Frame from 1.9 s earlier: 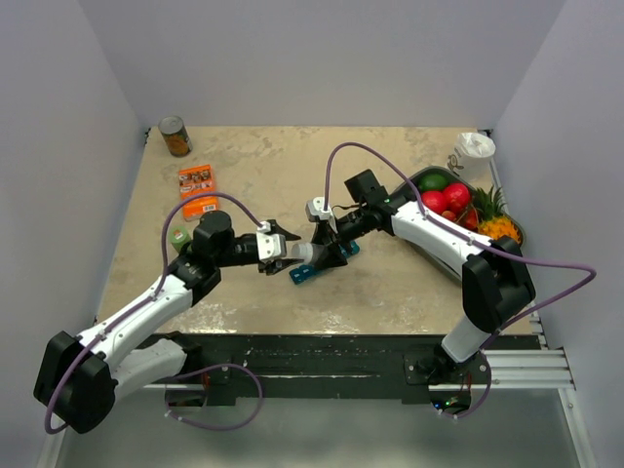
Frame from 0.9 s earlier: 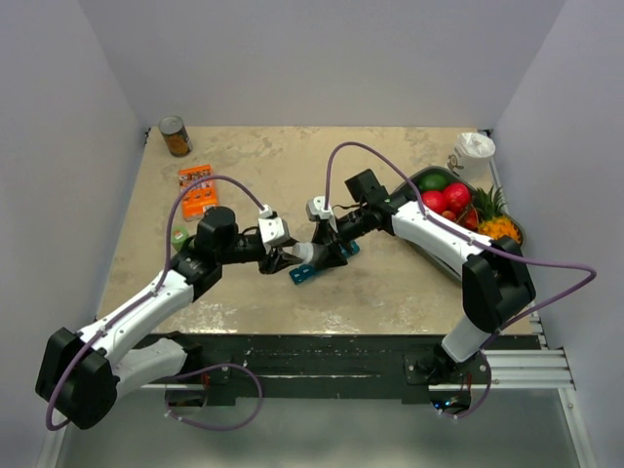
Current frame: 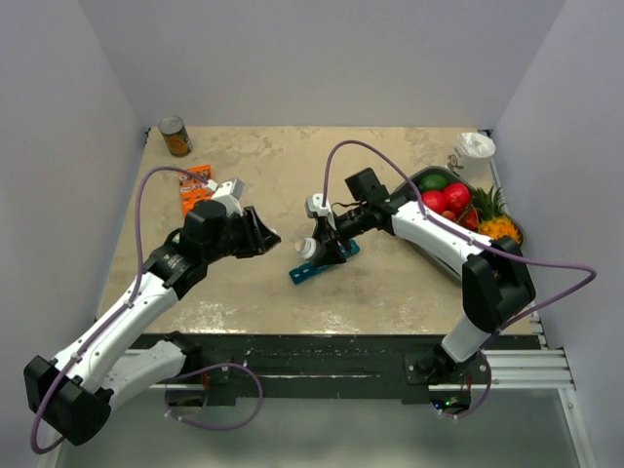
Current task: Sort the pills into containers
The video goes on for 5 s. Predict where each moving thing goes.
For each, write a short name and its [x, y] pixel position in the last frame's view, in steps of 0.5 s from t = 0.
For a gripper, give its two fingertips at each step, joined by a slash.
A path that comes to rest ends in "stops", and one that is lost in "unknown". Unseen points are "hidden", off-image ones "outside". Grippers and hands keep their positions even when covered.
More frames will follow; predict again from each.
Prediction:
white pill bottle: [314, 252] [339, 208] [342, 203] [343, 219] [343, 221] [344, 223] [343, 229] [342, 227] [353, 191] [389, 135] [393, 162]
white bottle cap: [275, 235] hidden [245, 271] stops
robot's left gripper: [267, 239]/[279, 238] [229, 265]/[250, 262] [243, 251]/[273, 253] [303, 242]/[320, 251] [320, 215]/[339, 218] [333, 215]/[351, 216] [334, 223]/[343, 222] [326, 225]/[336, 223] [252, 183]/[278, 195] [239, 214]/[269, 226] [244, 220]/[272, 238]
robot's right gripper: [314, 264]/[310, 247] [334, 223]/[337, 206] [337, 222]/[341, 204] [338, 234]/[341, 216] [338, 237]/[340, 219] [338, 237]/[340, 219] [336, 240]/[338, 222] [335, 241]/[335, 223] [357, 172]/[364, 156] [392, 132]/[408, 109] [385, 159]/[400, 138]

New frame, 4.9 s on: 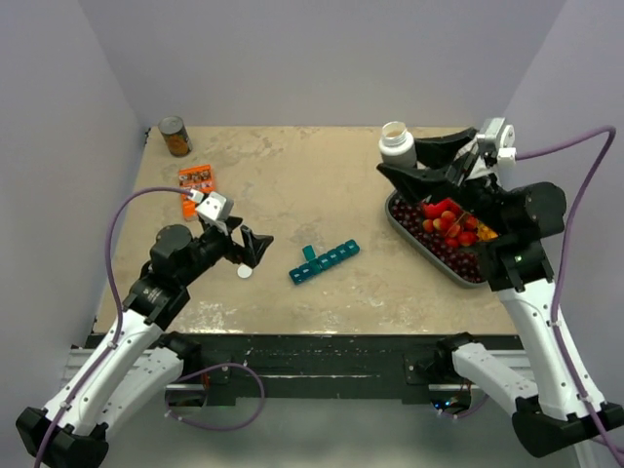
white pill bottle: [399, 150] [354, 241] [348, 259] [339, 259] [335, 264] stops
robot's left gripper: [242, 219]/[271, 235] [238, 227]/[268, 242] [232, 229]/[263, 242] [227, 228]/[259, 240] [225, 227]/[258, 239] [224, 227]/[257, 238] stops
robot's right gripper: [381, 160]/[395, 138] [352, 254]/[352, 232] [351, 271]/[346, 252] [342, 269]/[338, 251] [337, 276]/[337, 259] stops

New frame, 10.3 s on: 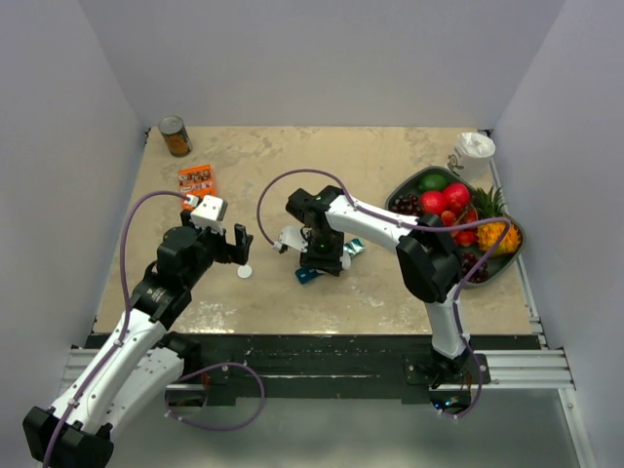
white pill bottle: [333, 262] [332, 259] [331, 254] [351, 210] [419, 170] [387, 203] [369, 232] [368, 253] [362, 268] [349, 280] [346, 278]
robot's right gripper: [338, 273]/[339, 256] [335, 269]/[336, 252] [335, 263]/[337, 246] [342, 218]/[347, 197] [414, 175]/[437, 153] [371, 209]/[387, 193] [358, 250]/[364, 231] [369, 265]/[370, 247] [361, 280]/[359, 262] [353, 292]/[349, 274] [349, 289]/[346, 271]

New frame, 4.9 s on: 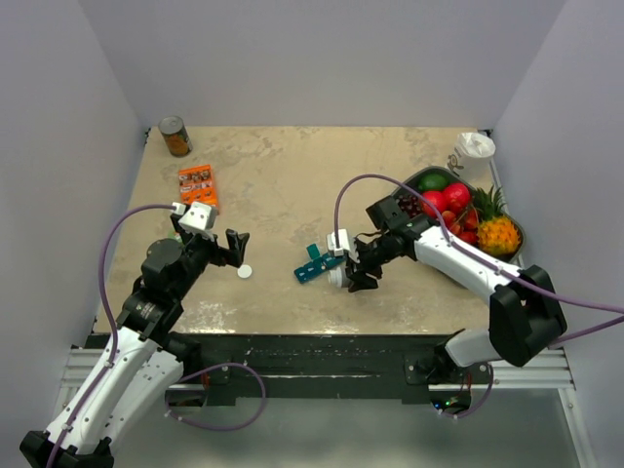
white pill bottle: [346, 278] [346, 277] [342, 271] [339, 265] [337, 262] [336, 260] [337, 259] [336, 259] [336, 254] [340, 232] [345, 214]
robot's left gripper: [213, 221]/[247, 233] [212, 221]/[247, 232] [211, 221]/[246, 232] [211, 221]/[246, 232] [210, 221]/[245, 232] [210, 220]/[245, 231] [210, 220]/[245, 231] [210, 220]/[245, 231] [209, 220]/[245, 231] [223, 232]/[255, 240] [231, 253]/[261, 253]
robot's right gripper: [349, 289]/[346, 271] [350, 288]/[348, 270] [346, 283]/[344, 265] [344, 276]/[343, 259] [343, 271]/[342, 254] [343, 269]/[342, 252] [343, 270]/[342, 252] [343, 269]/[343, 252] [340, 268]/[340, 251] [341, 245]/[341, 225] [342, 234]/[339, 211]

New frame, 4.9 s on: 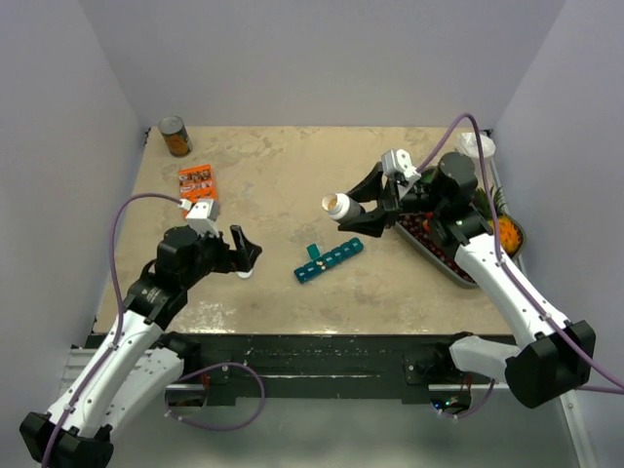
white pill bottle: [344, 209] [347, 227] [345, 225] [344, 225] [343, 226] [343, 227] [343, 229] [340, 232] [337, 238] [333, 243] [332, 246]
white bottle cap: [245, 271] hidden hidden hidden [246, 272] [247, 273] hidden [301, 227] [306, 233] [312, 238] [314, 240]
robot's left gripper: [230, 246]/[260, 248] [228, 270]/[258, 266] [234, 275]/[260, 275] [238, 269]/[256, 270] [240, 269]/[255, 270] [238, 272]/[256, 273] [256, 259]/[268, 260] [300, 229]/[306, 229] [307, 233]/[311, 233] [309, 240]/[313, 239] [312, 239]/[316, 238]
robot's right gripper: [338, 225]/[335, 202] [340, 241]/[338, 219] [338, 239]/[336, 218] [337, 240]/[335, 219] [337, 241]/[335, 220] [337, 240]/[335, 220] [337, 242]/[335, 222] [334, 246]/[333, 227] [327, 255]/[326, 236] stops

